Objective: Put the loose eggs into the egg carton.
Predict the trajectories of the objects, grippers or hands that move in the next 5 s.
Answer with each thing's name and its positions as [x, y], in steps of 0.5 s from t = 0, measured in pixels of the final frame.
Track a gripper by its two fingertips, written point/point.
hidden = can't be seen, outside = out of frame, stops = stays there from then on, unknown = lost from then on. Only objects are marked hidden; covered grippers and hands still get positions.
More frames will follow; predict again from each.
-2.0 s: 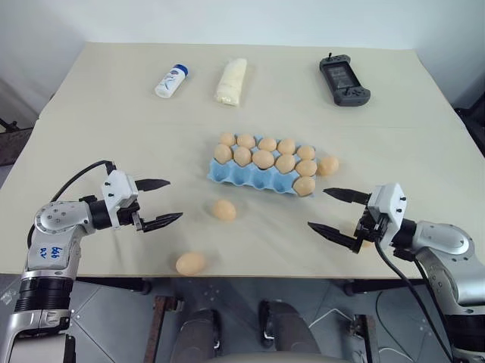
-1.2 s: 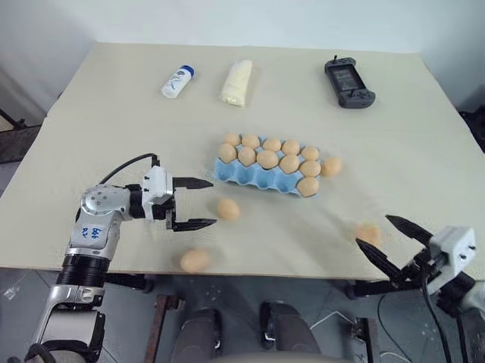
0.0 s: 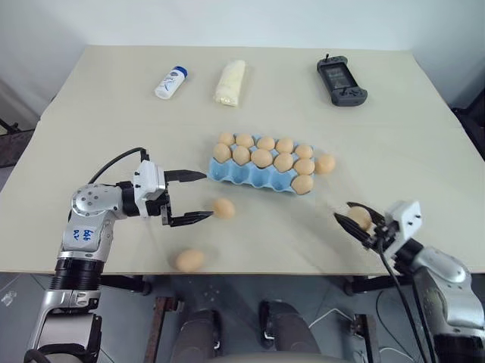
brown egg: [358, 219] [290, 166] [287, 174] [281, 181] [282, 180] [280, 179] [277, 178] [274, 178] [278, 178] [281, 175] [282, 175]
brown egg: [324, 164] hidden hidden [325, 164] [326, 164] [325, 164] [324, 161] [323, 156] [252, 167] [258, 170] [259, 170]
left gripper: [207, 175]/[214, 213] [199, 174]/[209, 208] [200, 172]/[210, 206] [202, 173]/[213, 206] [207, 173]/[216, 207] [203, 175]/[214, 209] [201, 173]/[212, 207] [195, 171]/[206, 204] [183, 178]/[196, 207] [179, 178]/[193, 206] [178, 177]/[192, 206]
right gripper: [347, 203]/[333, 213] [281, 152]/[269, 164] [335, 169]/[312, 186] [390, 191]/[358, 209] [368, 172]/[342, 192] [339, 150]/[320, 171] [327, 151]/[311, 171] [327, 144]/[310, 166] [256, 156]/[241, 177] [264, 152]/[251, 181] [301, 183]/[290, 216]

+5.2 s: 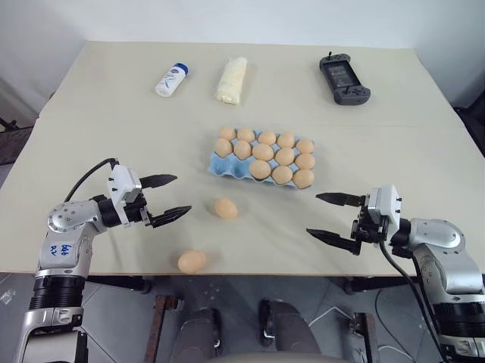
brown egg: [282, 175] [281, 175] [283, 175] [283, 175] [284, 175] [288, 175] [291, 175] stops
brown egg: [260, 169] [259, 170] [260, 170] [260, 169] [261, 169] [265, 169] [269, 169] stops
brown egg: [192, 262] [192, 262] [193, 262] [193, 257] [196, 229] [215, 179] [235, 171] [250, 165] stops
brown egg: [225, 208] [225, 208] [225, 209] [226, 208] [227, 208] [230, 206] [233, 206] [234, 206] [233, 206] [233, 206] [235, 201]
blue egg carton: [262, 159] [261, 159] [262, 160] [263, 159] [264, 159] [268, 160] [272, 160] stops
left gripper: [177, 177]/[192, 206] [176, 202]/[181, 237] [176, 233]/[171, 275] [200, 236]/[198, 271] [208, 215]/[211, 237] [225, 165]/[231, 184] [238, 148]/[250, 172] [235, 140]/[250, 168] [177, 165]/[190, 194] [189, 186]/[201, 217] [227, 185]/[235, 211]
right gripper: [315, 196]/[306, 230] [310, 194]/[302, 230] [305, 193]/[299, 230] [303, 192]/[296, 229] [296, 193]/[291, 233] [297, 191]/[289, 231] [311, 189]/[296, 227] [323, 188]/[303, 223] [326, 190]/[308, 224] [332, 188]/[314, 222] [329, 191]/[310, 224]

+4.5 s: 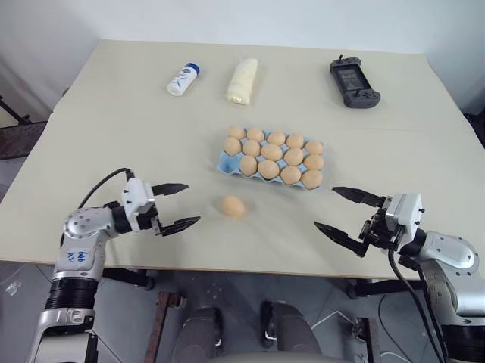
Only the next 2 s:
brown egg: [233, 206] [235, 201] [234, 175] [232, 147] [233, 163]
left gripper: [189, 186]/[201, 217] [227, 185]/[235, 211] [239, 161]/[247, 180] [233, 130]/[244, 144] [214, 129]/[227, 153]

